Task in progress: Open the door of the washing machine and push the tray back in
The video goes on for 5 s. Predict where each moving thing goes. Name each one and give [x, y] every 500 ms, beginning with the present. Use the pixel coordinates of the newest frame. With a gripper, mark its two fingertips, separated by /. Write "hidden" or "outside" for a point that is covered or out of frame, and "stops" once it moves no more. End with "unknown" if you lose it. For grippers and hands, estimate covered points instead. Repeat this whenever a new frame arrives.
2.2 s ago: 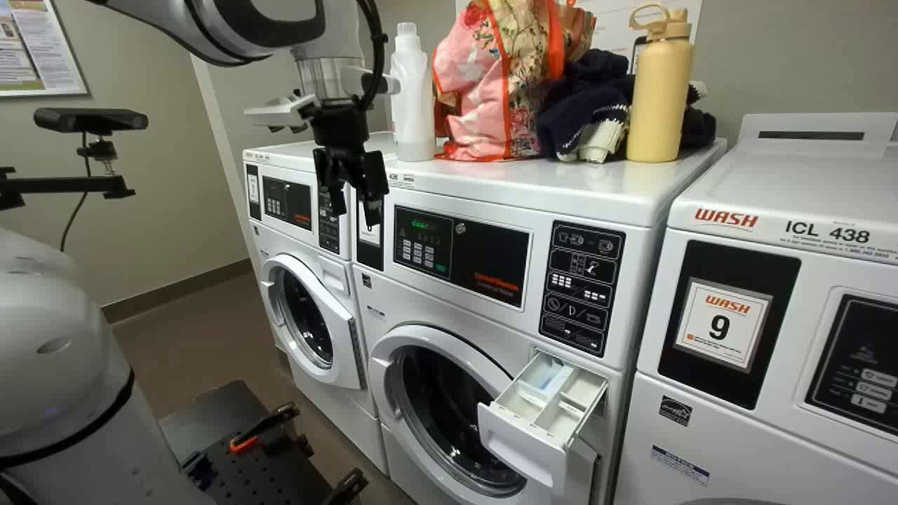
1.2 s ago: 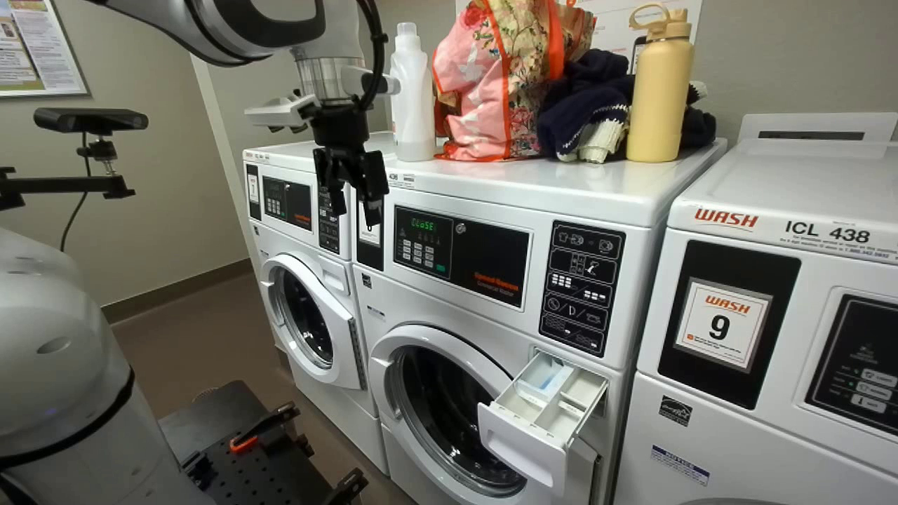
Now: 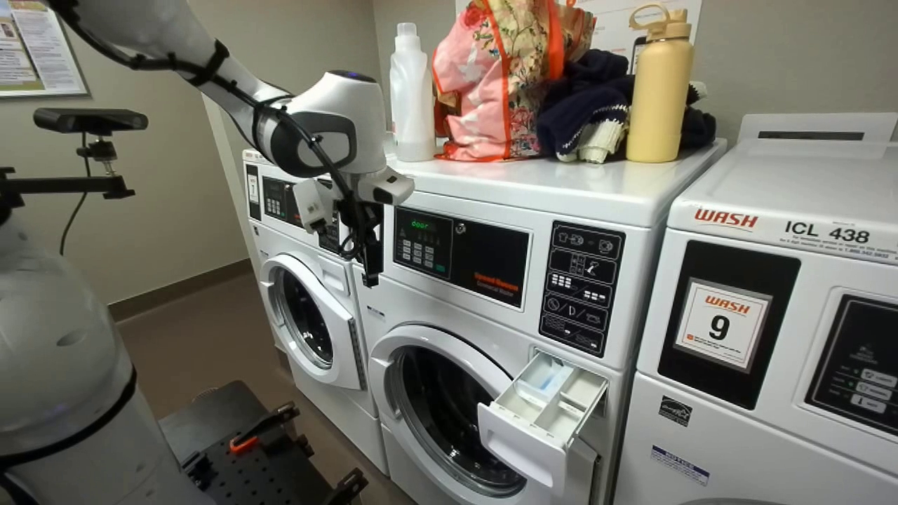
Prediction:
round washing machine door: [459, 424] [459, 424] [459, 424] [459, 424] [459, 424] [455, 426] [451, 429] [445, 434] [435, 445] [428, 453] [427, 456]
gripper: [374, 282]/[361, 258] [366, 302]/[365, 272] [372, 318]/[375, 287] [383, 333]/[390, 303] [387, 355]/[398, 325] [386, 356]/[398, 327] [380, 359]/[395, 331] [358, 374]/[377, 348] [331, 390]/[354, 367] [310, 392]/[339, 371] [307, 380]/[336, 360]

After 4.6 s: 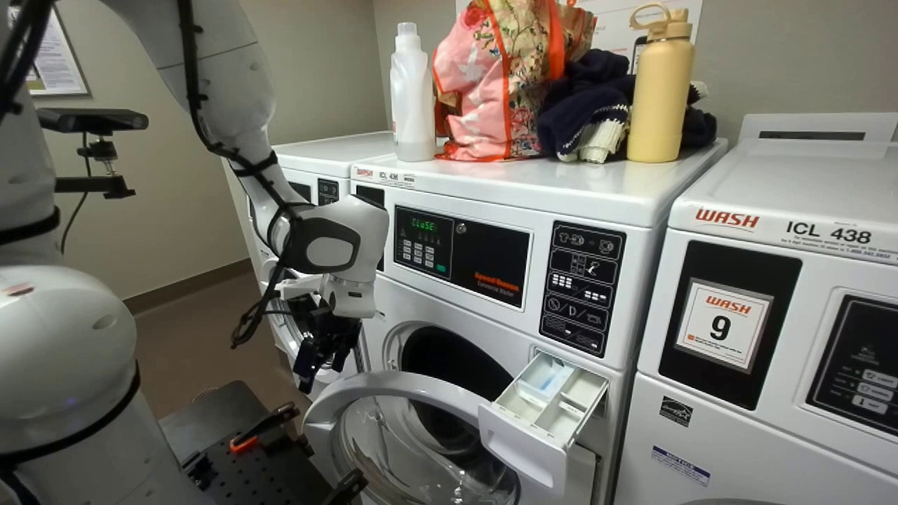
gripper: [308, 390]/[336, 370] [312, 374]/[341, 354] [353, 352]/[384, 328] [379, 346]/[419, 321] [379, 348]/[418, 323] [393, 388]/[442, 362] [411, 450]/[470, 421] [431, 483]/[491, 459] [444, 473]/[501, 454] stops

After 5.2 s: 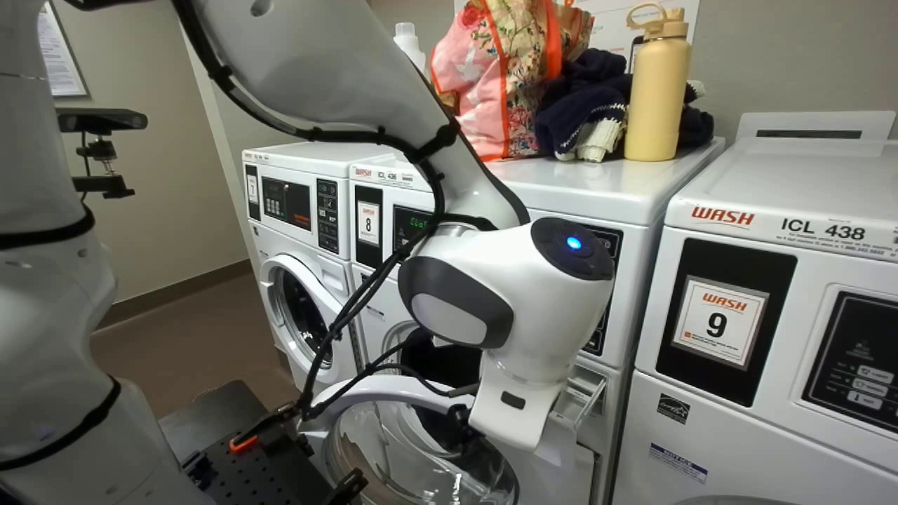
white detergent tray: [550, 405] [553, 403] [556, 400] [558, 397] [558, 397] [559, 396] [562, 393] [567, 389] stops
gripper: [463, 451]/[518, 429] [493, 394]/[539, 370] [497, 401]/[543, 377] [503, 414]/[553, 389] [489, 427]/[540, 405] [478, 431]/[528, 412] [485, 418]/[534, 401] [489, 400]/[536, 385] [493, 397]/[539, 381] [489, 427]/[538, 411] [444, 449]/[496, 423]

